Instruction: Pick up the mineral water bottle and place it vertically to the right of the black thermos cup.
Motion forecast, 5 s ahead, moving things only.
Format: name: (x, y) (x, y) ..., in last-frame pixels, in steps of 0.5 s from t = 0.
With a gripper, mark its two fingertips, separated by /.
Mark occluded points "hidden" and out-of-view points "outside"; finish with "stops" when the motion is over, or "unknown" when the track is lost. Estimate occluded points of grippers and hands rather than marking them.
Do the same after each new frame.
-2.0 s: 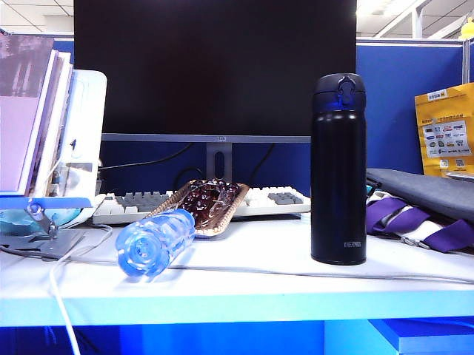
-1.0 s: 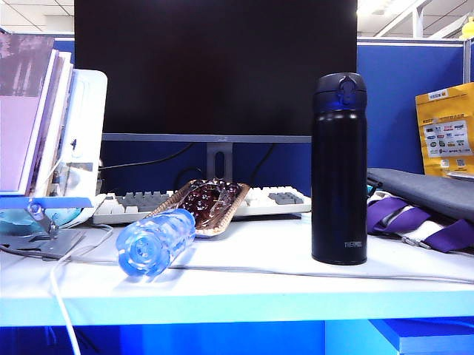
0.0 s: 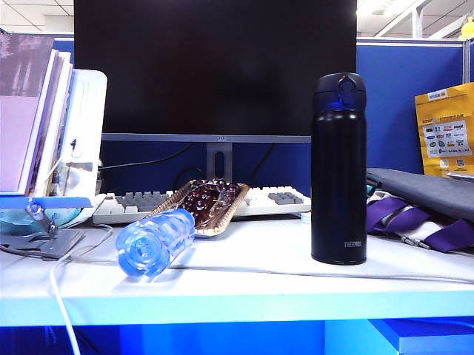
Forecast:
robot's right gripper: outside (192, 19)/(193, 19) (159, 104)/(215, 130) (131, 139)/(188, 172) (133, 179)/(188, 210) (145, 202)/(196, 231) (131, 195)/(178, 230) (122, 212)/(170, 242) (113, 211)/(161, 241) (115, 204)/(168, 219) (105, 246)/(162, 248)

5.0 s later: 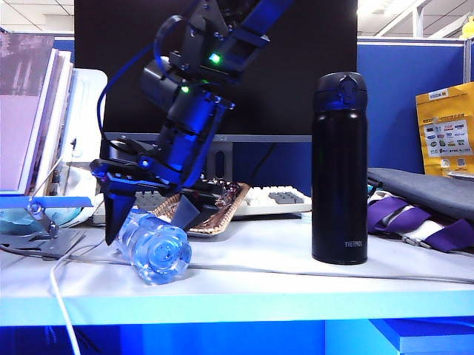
clear mineral water bottle: (151, 245) (151, 245) (153, 242) (166, 214) (197, 129) hidden hidden hidden hidden (468, 6) (459, 34)
robot's right gripper: (105, 246)/(162, 248) (109, 229)/(150, 229) (110, 250)/(144, 250) (122, 207)/(149, 207) (169, 130)/(193, 131) outside outside outside outside outside outside

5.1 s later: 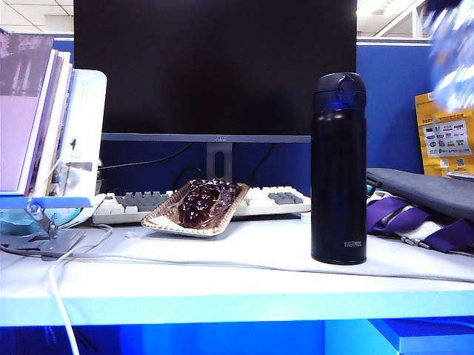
clear mineral water bottle: (455, 46) (416, 90) (411, 124) (418, 138) (413, 166) (405, 174) (403, 184) (400, 191) (397, 190) stops
robot's right gripper: (424, 14)/(460, 13) (381, 93)/(414, 91) (385, 105)/(417, 102) (392, 124)/(425, 121) (376, 154)/(407, 152) (376, 151)/(406, 148) (378, 164)/(407, 161) (375, 173)/(400, 170) (371, 174)/(396, 171) stops

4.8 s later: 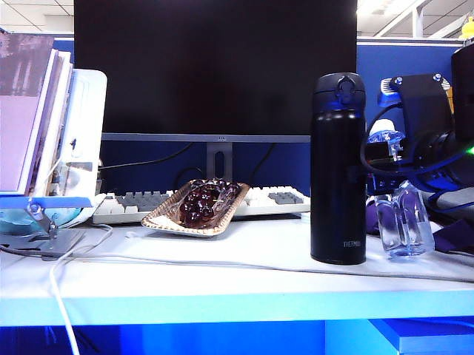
clear mineral water bottle: (396, 190) (394, 190) (392, 190) (395, 190) (400, 190) (397, 194) (397, 189) (401, 170) (388, 172) (389, 180) (384, 184)
black thermos cup: (338, 169) (334, 169) (332, 169) stops
robot's right gripper: (368, 174)/(399, 170) (364, 173)/(397, 169) (364, 172)/(396, 169) (367, 172)/(396, 169) (371, 174)/(404, 171) (364, 180)/(395, 177) (362, 182)/(393, 178) (367, 146)/(399, 144) (365, 144)/(402, 143) (367, 150)/(404, 149) (360, 154)/(396, 154)

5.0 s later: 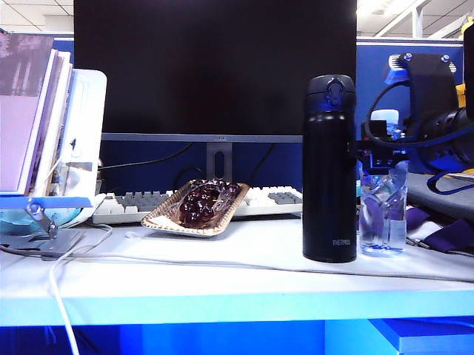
robot's right gripper: (360, 154)/(396, 154) (358, 143)/(397, 143) (356, 135)/(401, 135) (359, 105)/(407, 105) (390, 5)/(428, 9) outside outside outside outside outside outside

